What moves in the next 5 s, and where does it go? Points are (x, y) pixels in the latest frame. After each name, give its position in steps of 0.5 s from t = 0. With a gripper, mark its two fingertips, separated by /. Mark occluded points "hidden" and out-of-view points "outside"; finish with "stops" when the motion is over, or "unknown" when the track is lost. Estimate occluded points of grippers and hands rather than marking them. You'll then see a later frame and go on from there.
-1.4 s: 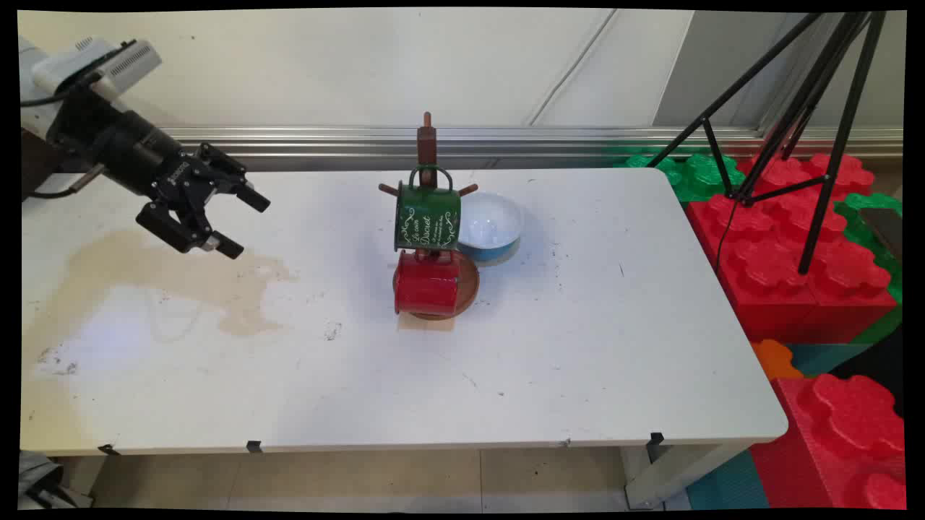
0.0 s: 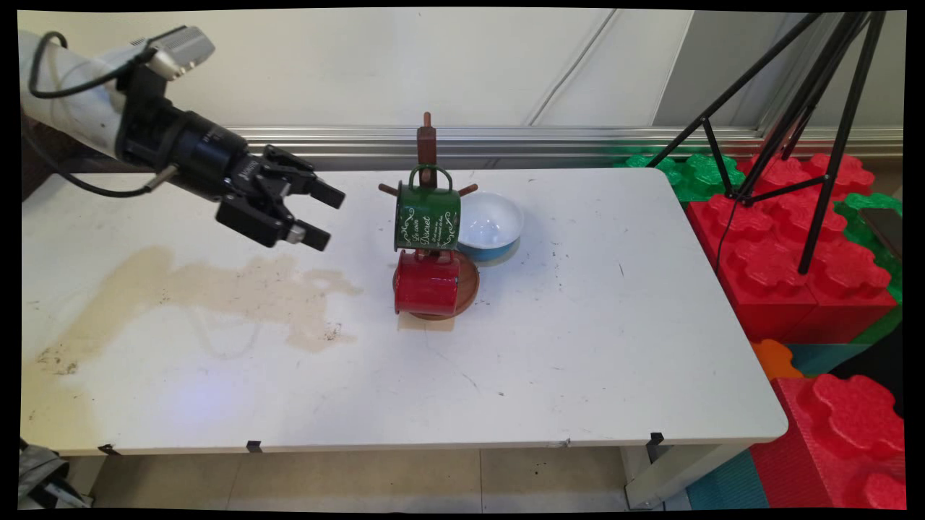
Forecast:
green mug: (428, 215) (428, 215) (428, 215) (428, 215) (428, 215) (427, 214) (425, 212) (425, 209) (422, 217) (411, 230) (371, 238)
robot gripper: (341, 201)/(325, 243) (366, 205)/(356, 244) (389, 208)/(385, 243) (404, 211)/(402, 242) (413, 216)/(413, 238) (417, 223)/(419, 233) (416, 224)/(419, 230) (413, 222)/(416, 228) (408, 229)/(409, 235) (399, 243)/(399, 251) (355, 253)/(354, 260)

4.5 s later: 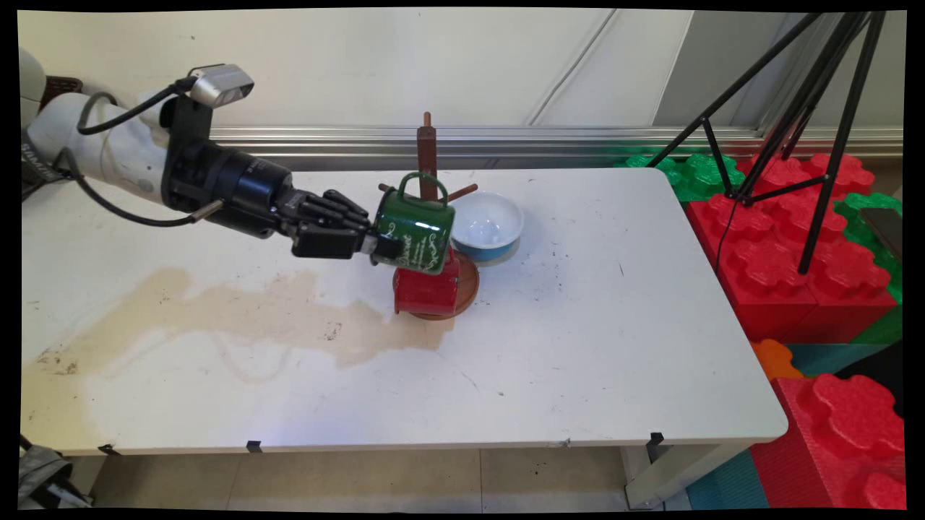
green mug: (413, 230) (374, 238) (334, 246) (301, 249) (282, 240) (270, 235) (265, 237) (261, 243) (258, 251) (256, 257) (253, 261)
robot gripper: (402, 243)/(402, 250) (358, 252)/(357, 259) (314, 262)/(312, 268) (279, 266)/(276, 271) (260, 258)/(257, 262) (248, 252)/(245, 257) (244, 253)/(241, 257) (241, 258)/(238, 263) (238, 265)/(235, 270) (236, 270)/(233, 274) (234, 274)/(231, 279)

